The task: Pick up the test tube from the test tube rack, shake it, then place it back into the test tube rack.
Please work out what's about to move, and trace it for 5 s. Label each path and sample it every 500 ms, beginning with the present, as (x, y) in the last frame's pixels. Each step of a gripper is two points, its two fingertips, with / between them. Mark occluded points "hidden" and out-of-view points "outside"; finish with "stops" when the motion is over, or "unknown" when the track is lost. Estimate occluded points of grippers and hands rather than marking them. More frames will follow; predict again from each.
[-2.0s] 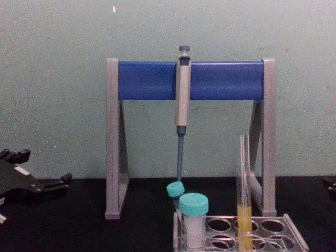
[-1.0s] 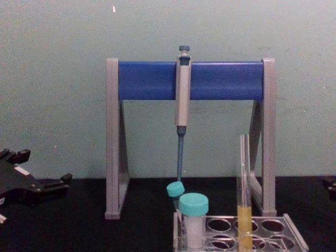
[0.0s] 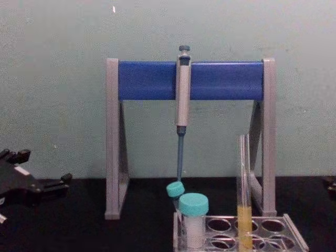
glass test tube with yellow liquid: (245, 200) (245, 200) (245, 200) (245, 200) (245, 200) (245, 200) (245, 200) (245, 200) (246, 199) (247, 198) (250, 183)
robot's right gripper: (325, 180)/outside (325, 180)/outside (320, 185)/outside (292, 187)/(325, 173) (260, 179)/(288, 167) (234, 181)/(259, 169) (219, 180)/(243, 168) (219, 179)/(244, 168) (225, 177)/(239, 170) (230, 175)/(236, 172) (230, 169)/(236, 166)

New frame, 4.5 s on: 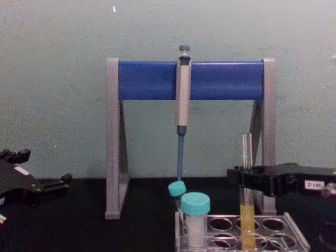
glass test tube with yellow liquid: (247, 198) (251, 182) (254, 165) (249, 142) (255, 130) (280, 139) (248, 147) (251, 138) (255, 128) (276, 134) (252, 144)
robot's right gripper: (230, 175)/(236, 172) (230, 167)/(236, 164) (237, 147)/(244, 143) (239, 104)/(246, 101) (234, 101)/(241, 98) (263, 114)/(270, 110) (232, 119)/(238, 115) (230, 104)/(237, 101) (240, 103)/(247, 100) (264, 107)/(271, 104) (236, 121)/(243, 117)

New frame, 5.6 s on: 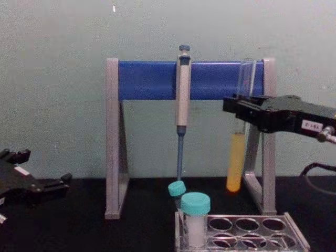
glass test tube with yellow liquid: (240, 126) (253, 130) (266, 133) (278, 137) (252, 130) (241, 125) (249, 124) (249, 124) (249, 123) (251, 123) (256, 133)
robot's right gripper: (228, 101)/(235, 98) (239, 98)/(246, 95) (250, 98)/(257, 95) (262, 111)/(269, 107) (225, 110)/(232, 107) (233, 101)/(240, 98) (236, 100)/(243, 97) (236, 100)/(243, 97) (236, 100)/(243, 97) (237, 96)/(244, 93) (241, 109)/(248, 105)

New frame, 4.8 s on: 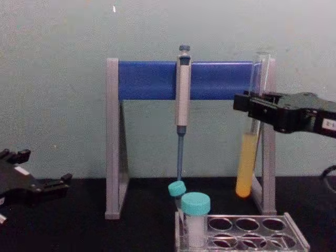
glass test tube with yellow liquid: (253, 124) (260, 147) (257, 159) (254, 174) (251, 189) (249, 198) (247, 199) (243, 199) stops
robot's right gripper: (238, 100)/(245, 97) (245, 121)/(252, 117) (242, 133)/(249, 130) (238, 149)/(245, 145) (237, 165)/(244, 161) (235, 177)/(242, 173) (236, 178)/(243, 173) (229, 181)/(246, 170) (224, 185)/(252, 166) (226, 182)/(255, 163) (296, 162)/(332, 146)

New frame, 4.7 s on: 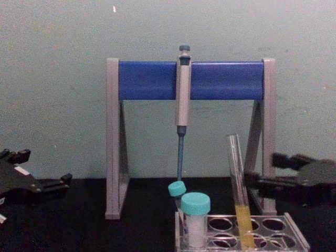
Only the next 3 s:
robot's right gripper: (244, 177)/(273, 158) (317, 169)/outside (314, 208)/outside (302, 225)/outside (303, 224)/outside stops

